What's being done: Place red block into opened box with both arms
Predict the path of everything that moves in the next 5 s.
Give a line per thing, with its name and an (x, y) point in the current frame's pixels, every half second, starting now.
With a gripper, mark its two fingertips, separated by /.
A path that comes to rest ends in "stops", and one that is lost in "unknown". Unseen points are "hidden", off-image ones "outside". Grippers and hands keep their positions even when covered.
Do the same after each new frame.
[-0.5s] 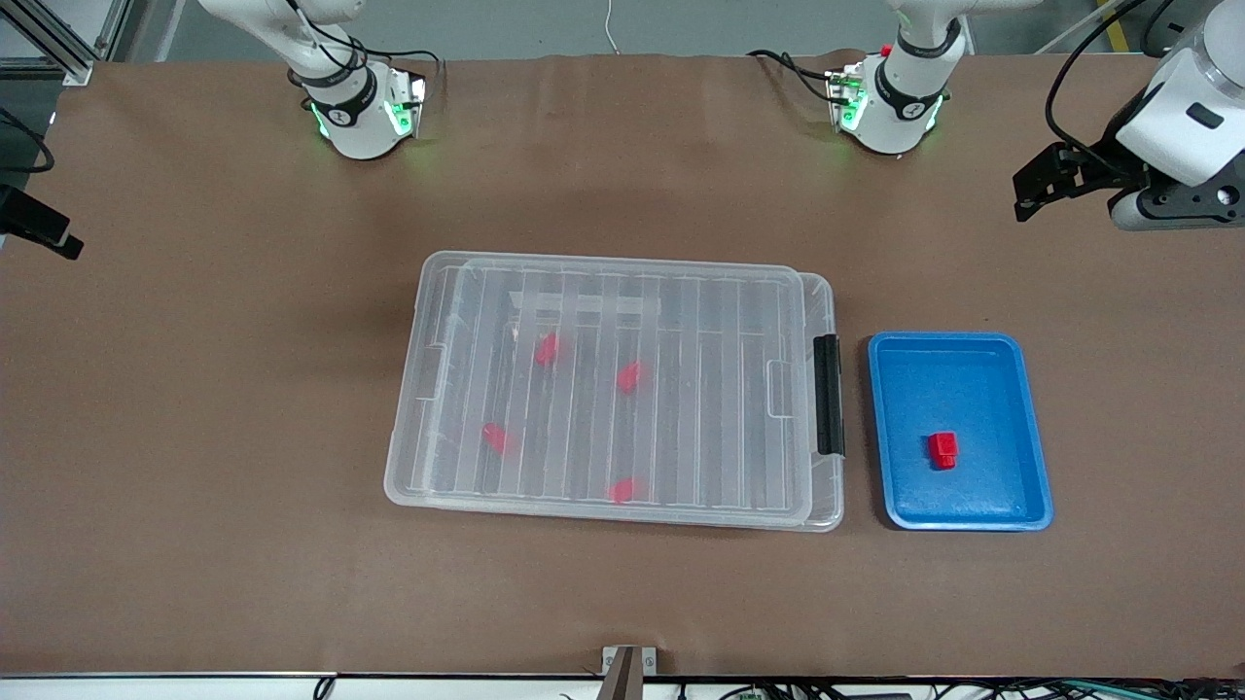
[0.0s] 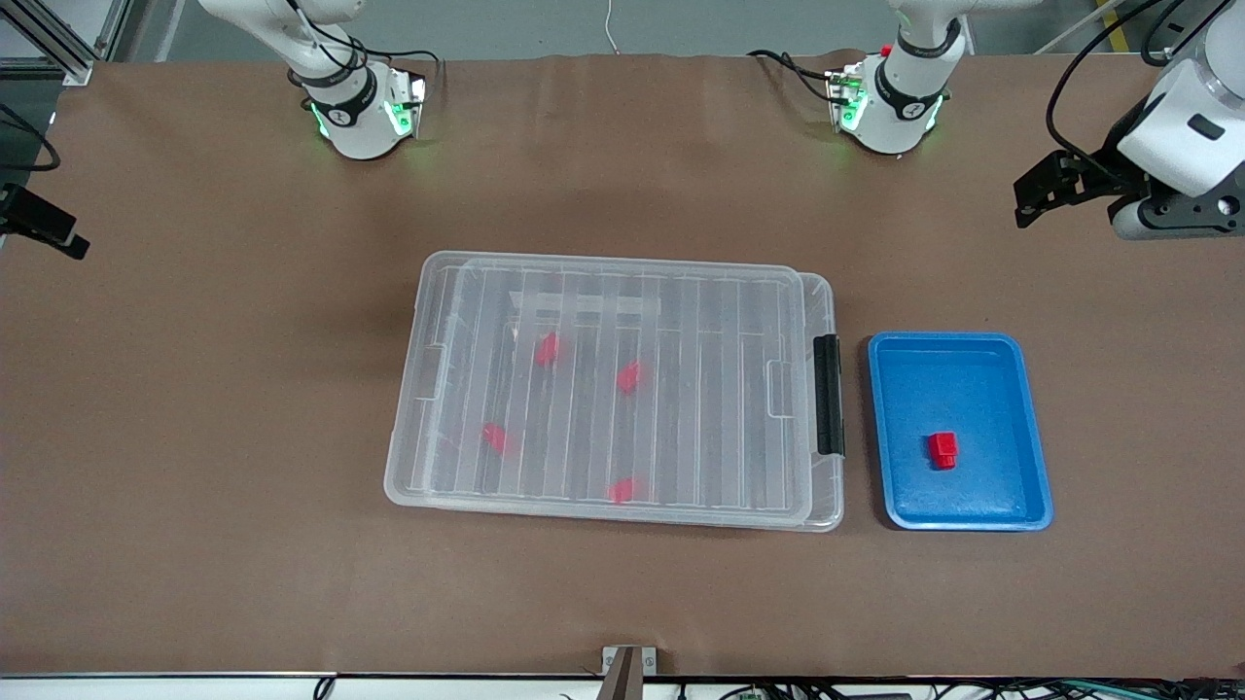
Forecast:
red block: (941, 451) (941, 451) (941, 451) (941, 451) (941, 451) (942, 451) (945, 445) (915, 400) (804, 378) (753, 393) (733, 401)
clear ribbed plastic lid: (603, 387) (603, 387) (603, 387) (603, 387) (603, 387) (585, 389) (547, 387) (508, 385) (489, 383) (479, 383) (479, 383)
robot's left gripper: (1021, 221)/(1105, 218) (1017, 275)/(1096, 272) (1002, 391)/(1072, 385) (961, 459)/(1016, 452) (937, 466)/(988, 460) (927, 460)/(962, 456) (944, 459)/(963, 457) (902, 412)/(926, 409) (797, 391)/(820, 390) (743, 409)/(764, 408) (721, 411)/(740, 411)
robot's right gripper: (2, 241)/(83, 252) (213, 300)/(288, 293) (360, 376)/(422, 370) (372, 383)/(431, 377) (374, 389)/(432, 383) (351, 388)/(410, 384) (300, 385)/(361, 382) (257, 383)/(321, 379) (228, 387)/(293, 381) (188, 383)/(262, 383) (10, 297)/(91, 315)

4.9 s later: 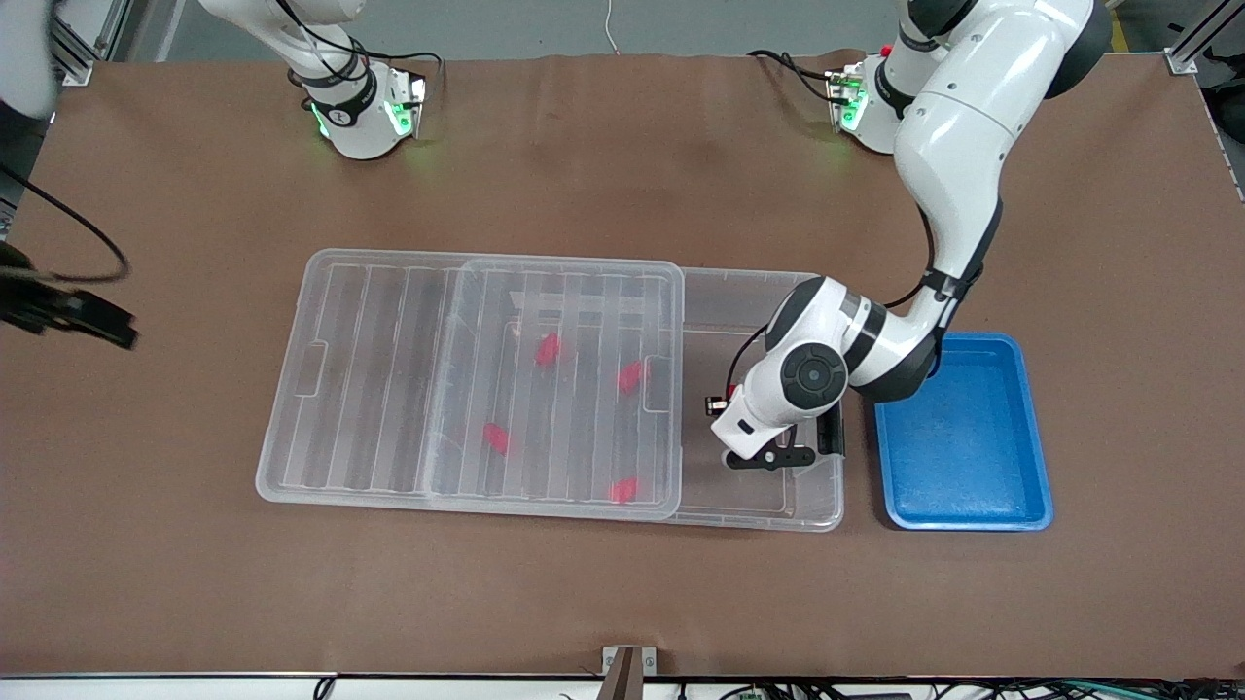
clear ribbed plastic lid: (479, 383) (479, 383) (479, 383) (479, 383) (479, 383) (483, 383) (526, 385) (568, 386) (601, 387) stops
robot's left gripper: (727, 410)/(746, 409) (720, 409)/(743, 409) (720, 415)/(776, 415) (803, 387)/(873, 380) (931, 349)/(1007, 331) (1040, 299)/(1125, 287) (1064, 247)/(1149, 242) (1067, 236)/(1153, 231) (1062, 233)/(1148, 229) (1057, 229)/(1143, 224) (1051, 226)/(1136, 223)
robot's right gripper: (54, 331)/(137, 344) outside/(41, 253) outside/(60, 256) outside/(67, 252) (131, 336)/(173, 334) (262, 375)/(263, 374) (308, 375)/(310, 375) (370, 375)/(371, 374) (397, 376)/(399, 376) (300, 371)/(339, 367) (97, 256)/(170, 268)

